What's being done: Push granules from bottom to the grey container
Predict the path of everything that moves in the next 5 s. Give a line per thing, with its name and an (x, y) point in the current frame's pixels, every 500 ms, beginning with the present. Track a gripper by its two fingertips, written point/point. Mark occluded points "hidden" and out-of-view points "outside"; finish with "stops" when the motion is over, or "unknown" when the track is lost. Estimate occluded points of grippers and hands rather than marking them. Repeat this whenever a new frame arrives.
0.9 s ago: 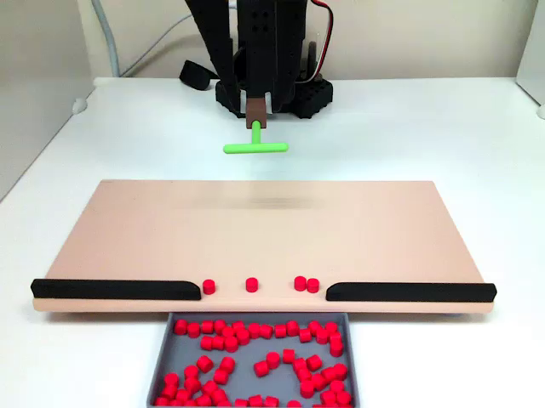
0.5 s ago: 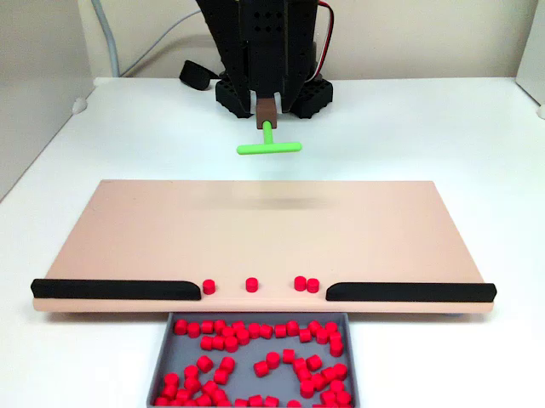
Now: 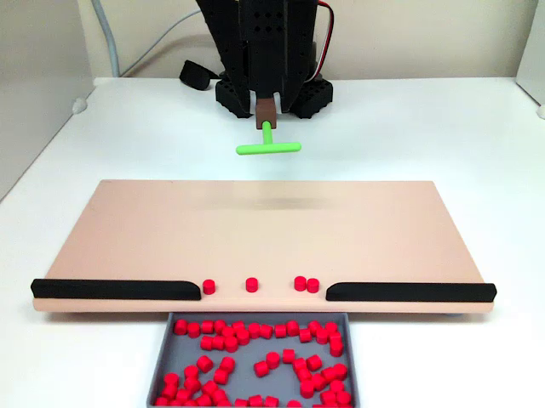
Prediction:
green T-shaped pusher with brown handle: (267, 130) (267, 130) (267, 132) (267, 134) (265, 139) (260, 171) (266, 202) (269, 215) (270, 224) (270, 236) (269, 251)
gripper: (253, 110)/(265, 110) (253, 110)/(265, 110) (253, 110)/(265, 110) (253, 112)/(266, 112) (251, 115)/(263, 115) (249, 146)/(262, 146) (258, 178)/(271, 178) (258, 195)/(271, 195) (258, 208)/(270, 208) (255, 213)/(267, 213) (253, 229)/(265, 229)

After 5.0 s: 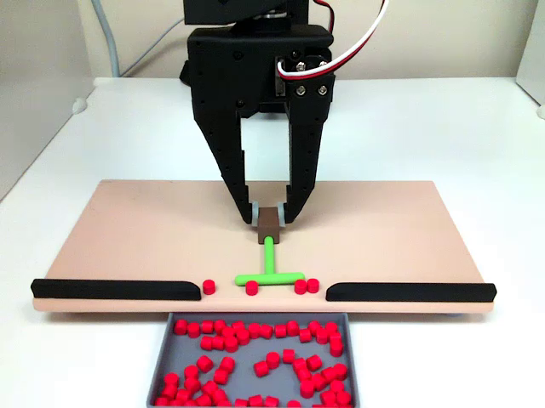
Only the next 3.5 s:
green T-shaped pusher with brown handle: (269, 251) (266, 271) (259, 277) (262, 202) (268, 154) (261, 132) stops
red cylindrical granule: (252, 288) (251, 357) (253, 369) (256, 365) stops
red cylindrical granule: (300, 286) (300, 332) (297, 346) stops
gripper: (253, 229)/(265, 229) (248, 251)/(262, 251) (250, 262)/(265, 263) (253, 176)/(268, 177) (256, 133)/(268, 133) (257, 110)/(271, 110) (244, 111)/(258, 111) (249, 117)/(262, 117)

